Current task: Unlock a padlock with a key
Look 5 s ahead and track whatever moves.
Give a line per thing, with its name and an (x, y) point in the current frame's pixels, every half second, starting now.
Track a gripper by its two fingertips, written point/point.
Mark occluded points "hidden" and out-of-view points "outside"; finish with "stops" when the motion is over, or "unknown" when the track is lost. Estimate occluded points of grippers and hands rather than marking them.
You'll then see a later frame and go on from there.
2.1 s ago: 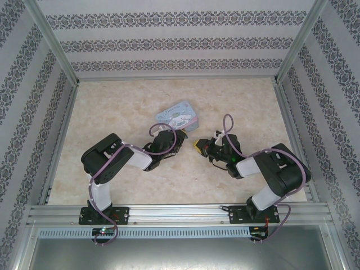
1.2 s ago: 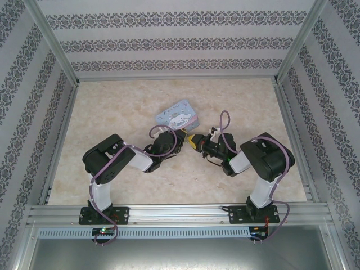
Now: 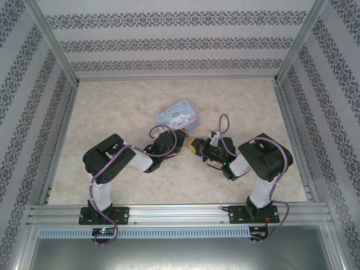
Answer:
blue cartoon tin box: (178, 116) (178, 116) (177, 116) (177, 116) (178, 117) (178, 118) (178, 118) (181, 120) (183, 122) stops
small silver keys: (187, 136) (186, 136) (186, 136) (186, 136) (185, 136) (185, 137) (184, 137) (188, 140) (191, 143) stops
robot's right gripper: (188, 141)/(188, 141) (187, 138)/(187, 138) (189, 137)/(189, 137) (188, 137)/(188, 137) (187, 136)/(187, 136) (187, 134)/(187, 134) (187, 134)/(187, 135) (194, 129)/(193, 136) (200, 136)/(200, 145) (196, 144)/(197, 150) (194, 144)/(195, 148)

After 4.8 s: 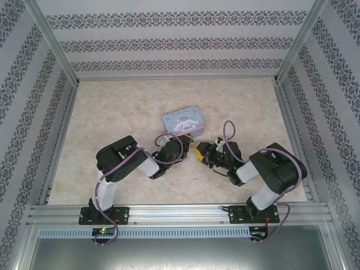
robot's right gripper: (194, 146)/(195, 150) (193, 143)/(194, 146) (192, 143)/(192, 143) (191, 140)/(191, 140) (190, 137)/(190, 139) (199, 136)/(199, 142) (199, 140)/(204, 143) (195, 153)/(202, 150) (194, 152)/(200, 149) (192, 145)/(198, 142) (192, 144)/(194, 143)

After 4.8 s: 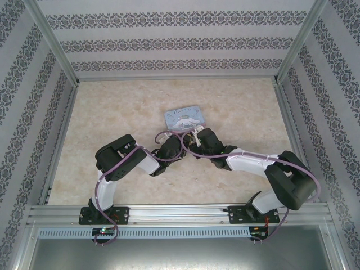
blue cartoon tin box: (185, 121) (186, 121) (188, 122) (194, 124) (198, 126) stops
small silver keys: (191, 141) (192, 142) (193, 144) (194, 147) stops
robot's left gripper: (192, 137)/(192, 136) (192, 137)/(192, 136) (193, 138)/(193, 137) (194, 140)/(195, 139) stops
robot's right gripper: (191, 145)/(196, 142) (191, 143)/(192, 143) (197, 131)/(203, 133) (197, 137)/(200, 141) (199, 139)/(201, 144) (197, 137)/(199, 143) (195, 135)/(196, 142) (195, 137)/(196, 144) (197, 145)/(198, 150) (195, 145)/(195, 149) (194, 145)/(195, 147)

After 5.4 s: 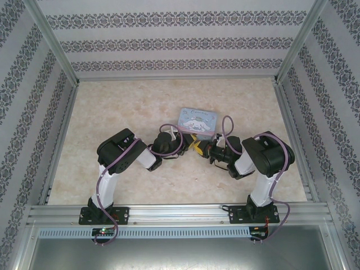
small padlock: (195, 135) (196, 124) (195, 123) (196, 135) (196, 136) (196, 136) (196, 136) (195, 137) (194, 137) (193, 137) hidden
small silver keys: (193, 146) (194, 135) (194, 134) (195, 145) (196, 146) (196, 148) (196, 148) (196, 148) (194, 147) stops
robot's left gripper: (197, 139)/(197, 138) (197, 127)/(197, 126) (197, 127)/(197, 126) (198, 138)/(198, 137) (198, 140)/(198, 139) (198, 140)/(198, 139) (198, 141)/(199, 140) (198, 141)/(199, 140) (197, 139)/(197, 139) (196, 139)/(197, 138) (195, 142)/(196, 136)
robot's right gripper: (194, 145)/(194, 145) (195, 133)/(195, 133) (194, 129)/(194, 133) (199, 139)/(198, 146) (201, 141)/(201, 147) (201, 134)/(203, 139) (198, 137)/(203, 142) (195, 133)/(199, 140) (193, 129)/(195, 137) stops

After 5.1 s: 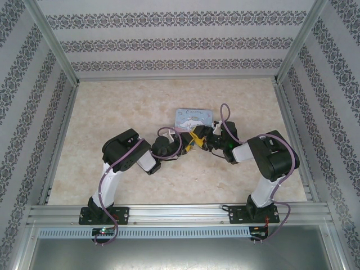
robot's left gripper: (195, 142)/(196, 136) (194, 142)/(196, 136) (193, 144)/(195, 137) (191, 147)/(194, 140) (190, 148)/(194, 140) (191, 146)/(195, 139) (191, 146)/(195, 139) (190, 147)/(194, 140) (188, 148)/(191, 143) (188, 149)/(191, 146) (190, 148)/(192, 146)
robot's right gripper: (191, 131)/(193, 138) (190, 131)/(193, 138) (191, 133)/(193, 139) (191, 136)/(193, 143) (193, 140)/(195, 146) (192, 142)/(193, 146) (189, 142)/(190, 146) (188, 142)/(189, 144) stops

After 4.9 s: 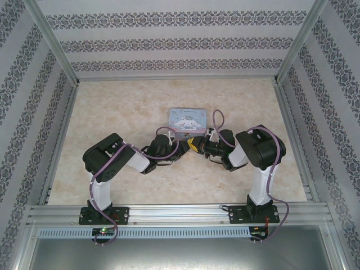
small padlock: (187, 136) (188, 135) hidden hidden hidden (188, 136) (191, 145) (190, 141) (188, 138) stops
small silver keys: (187, 146) (188, 145) hidden hidden hidden (188, 146) (191, 153) (190, 150) (189, 146) (185, 146) (182, 145)
robot's left gripper: (190, 148)/(192, 146) (192, 146)/(192, 146) (191, 145)/(191, 145) (188, 148)/(188, 148) (178, 151)/(187, 154) (163, 137)/(176, 135) (169, 136)/(182, 133) stops
robot's right gripper: (188, 142)/(188, 142) (189, 141)/(189, 141) (188, 140)/(188, 141) (187, 141)/(187, 142) (187, 141)/(187, 141) (188, 142)/(188, 143) (191, 149)/(192, 149) (190, 145)/(190, 146) (188, 141)/(189, 143) (188, 138)/(189, 140) (186, 137)/(188, 141)

